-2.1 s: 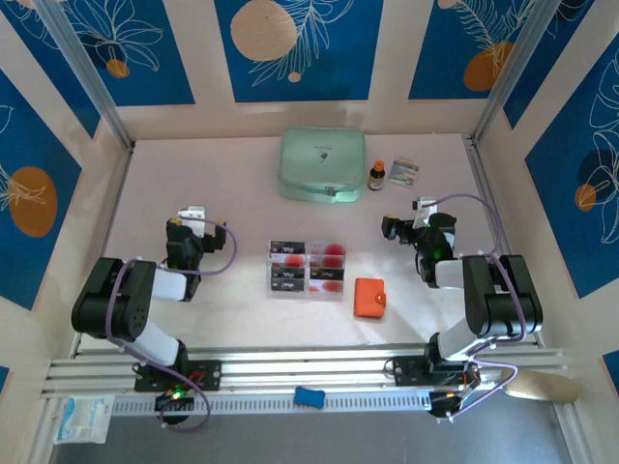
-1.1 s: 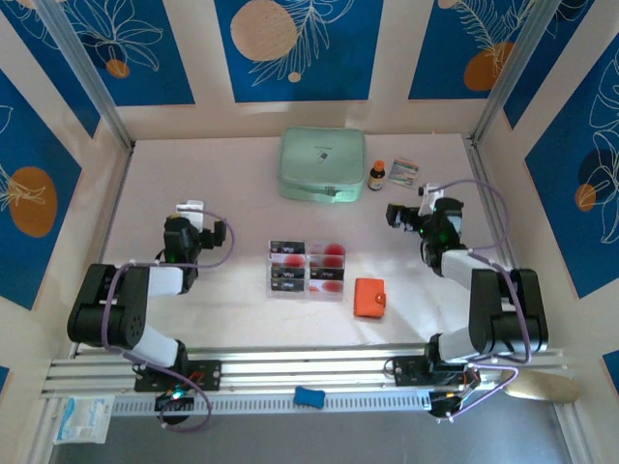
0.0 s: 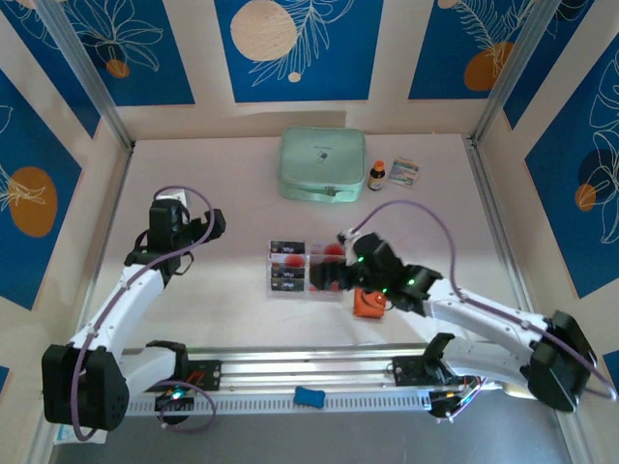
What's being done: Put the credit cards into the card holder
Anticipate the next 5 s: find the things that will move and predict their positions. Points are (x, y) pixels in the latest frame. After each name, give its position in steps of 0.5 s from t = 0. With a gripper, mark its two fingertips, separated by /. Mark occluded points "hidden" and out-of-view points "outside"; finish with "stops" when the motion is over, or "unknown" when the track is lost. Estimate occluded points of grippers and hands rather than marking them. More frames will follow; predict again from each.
clear acrylic rack of credit cards: (307, 269) (308, 268) (310, 265) (344, 244) (357, 237) (361, 233) (364, 228) stops
robot's left gripper: (184, 227)/(216, 217) (179, 219)/(212, 208) (177, 219)/(211, 208) (180, 219)/(213, 208) (187, 219)/(219, 209) (197, 221)/(229, 211) (215, 225)/(248, 218) (229, 236)/(261, 230) (237, 237)/(269, 232) (242, 240)/(274, 236) (244, 242)/(276, 239)
robot's right gripper: (314, 271)/(340, 266) (247, 310)/(271, 297) (253, 298)/(277, 288) (283, 267)/(307, 261) (305, 265)/(328, 259) (324, 272)/(348, 270) (343, 252)/(367, 253) (361, 283)/(380, 291) (374, 309)/(386, 322) (373, 310)/(381, 319) (373, 308)/(378, 314)

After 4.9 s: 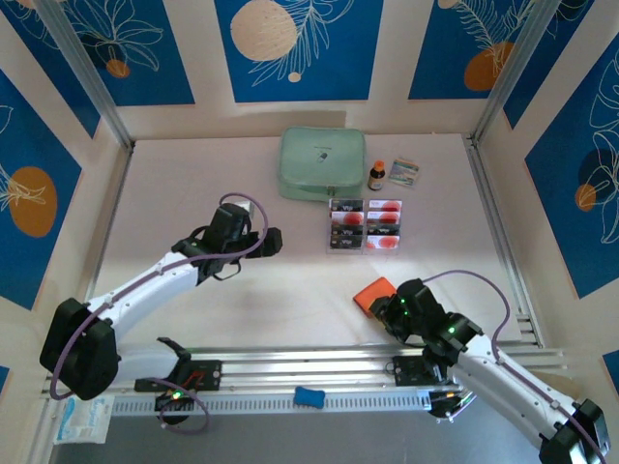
orange card holder wallet: (376, 298) (345, 274) (313, 250) (286, 230) (277, 227) (273, 224) (270, 223) (269, 228) (268, 233) (267, 239) (271, 240)
robot's left gripper: (244, 241)/(276, 238) (245, 242)/(277, 240) (247, 236)/(277, 230) (253, 220)/(271, 204) (263, 215)/(273, 199) (269, 211)/(273, 200) (271, 207)/(271, 206) (265, 213)/(266, 212) (266, 217)/(267, 216) (267, 222)/(268, 220) (271, 230)/(272, 229)
robot's right gripper: (372, 308)/(378, 315) (373, 310)/(373, 311) (336, 272)/(336, 273) (295, 241)/(295, 241) (286, 238)/(286, 238) (283, 236)/(283, 236) (290, 240)/(297, 241) (291, 242)/(306, 243) (273, 231)/(289, 231) (277, 237)/(287, 237) (292, 252)/(296, 253)

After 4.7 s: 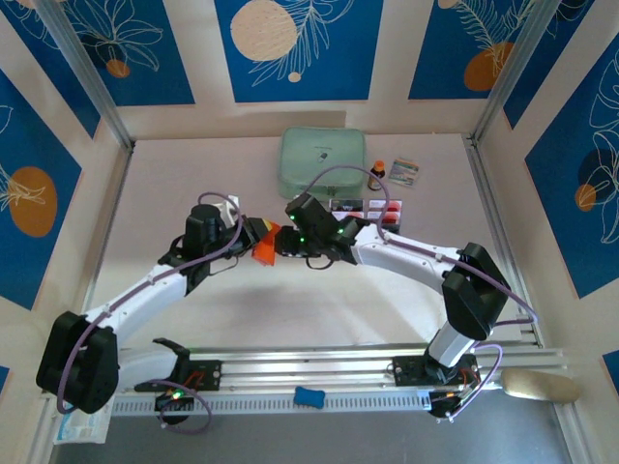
orange card holder wallet: (267, 242) (273, 239) (276, 230) (277, 220) (278, 215) (277, 210) (277, 208) (280, 218) (285, 235) (280, 259) (282, 264)
robot's left gripper: (268, 227)/(270, 226) (272, 226)/(273, 225) (274, 209)/(275, 208) (273, 204)/(273, 202) (273, 201)/(273, 200) (272, 197)/(273, 195) (272, 194)/(272, 192) (272, 195)/(272, 193) (250, 214)/(261, 195) (263, 223)/(293, 221) (261, 239)/(293, 243)
robot's right gripper: (281, 244)/(288, 244) (308, 261)/(312, 262) (315, 244)/(328, 249) (295, 223)/(305, 229) (302, 220)/(308, 226) (293, 211)/(297, 216) (284, 211)/(287, 218) (284, 215)/(285, 215) (293, 239)/(293, 239) (288, 262)/(289, 262) (288, 264)/(289, 264)

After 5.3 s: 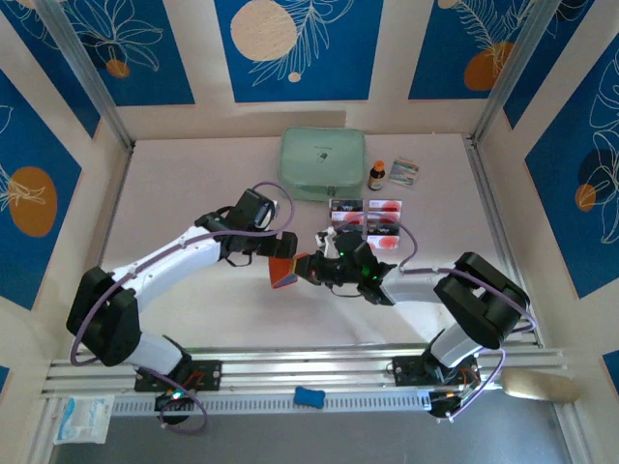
orange card holder wallet: (284, 267) (292, 274) (295, 278) (289, 281) (285, 283) stops
robot's left gripper: (257, 242)/(290, 247) (250, 245)/(283, 252) (241, 254)/(274, 262) (234, 261)/(266, 273) (233, 260)/(264, 272) (234, 259)/(265, 271) (234, 257)/(266, 269) (233, 261)/(264, 273) (233, 261)/(265, 272) (238, 261)/(270, 270) (241, 273)/(273, 277)
robot's right gripper: (292, 268)/(292, 268) (300, 273)/(300, 273) (306, 277)/(306, 277) (303, 281)/(303, 281) (309, 275)/(318, 279) (310, 268)/(316, 269) (290, 279)/(292, 279) (305, 288)/(305, 288) (286, 280)/(287, 280) (282, 287)/(283, 287) (285, 289)/(285, 289)

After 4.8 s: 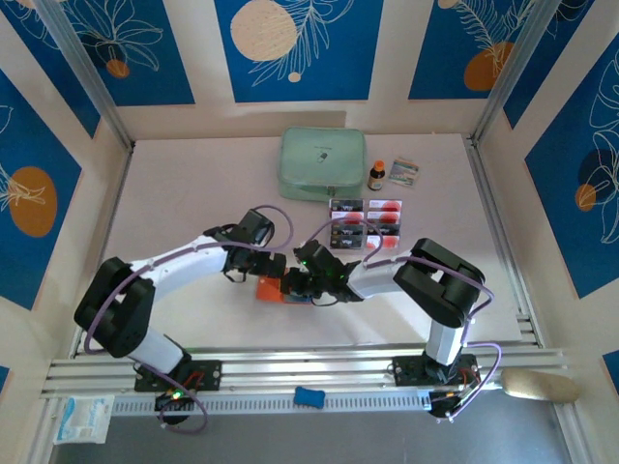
robot's left gripper: (244, 263)/(276, 268) (235, 277)/(268, 282) (236, 271)/(268, 278) (249, 253)/(282, 256) (270, 261)/(298, 253) (264, 279)/(292, 272) (258, 282)/(287, 277) (257, 283)/(287, 279) (260, 274)/(290, 270) (277, 255)/(305, 249) (280, 279)/(308, 273)
robot's right gripper: (282, 287)/(283, 287) (292, 286)/(293, 286) (307, 288)/(308, 288) (306, 291)/(306, 292) (305, 292)/(306, 292) (306, 292)/(307, 292) (311, 279)/(311, 279) (314, 273)/(315, 273) (323, 278)/(323, 278) stops

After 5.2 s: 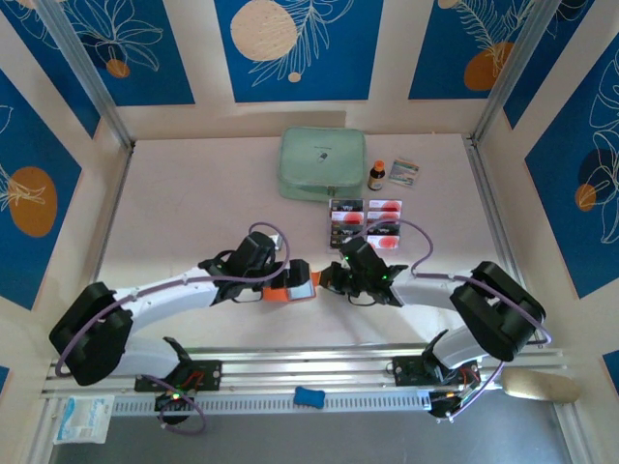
orange card holder wallet: (289, 282) (288, 283) (287, 283) (286, 283) (284, 281) (282, 280) (282, 280) (278, 280) stops
robot's left gripper: (277, 277)/(306, 273) (270, 277)/(300, 279) (268, 279)/(298, 283) (266, 279)/(297, 284) (266, 273)/(296, 279) (262, 276)/(292, 280) (262, 276)/(292, 280) (258, 275)/(289, 278) (255, 275)/(286, 278) (251, 271)/(282, 274) (247, 275)/(279, 278)
robot's right gripper: (322, 280)/(322, 280) (314, 266)/(315, 266) (320, 270)/(320, 270) (323, 276)/(324, 276) (323, 279)/(323, 279) (308, 263)/(308, 263) (300, 264)/(300, 264) (295, 267)/(295, 267) (291, 268)/(291, 268) (290, 267)/(290, 267) (293, 260)/(294, 260)

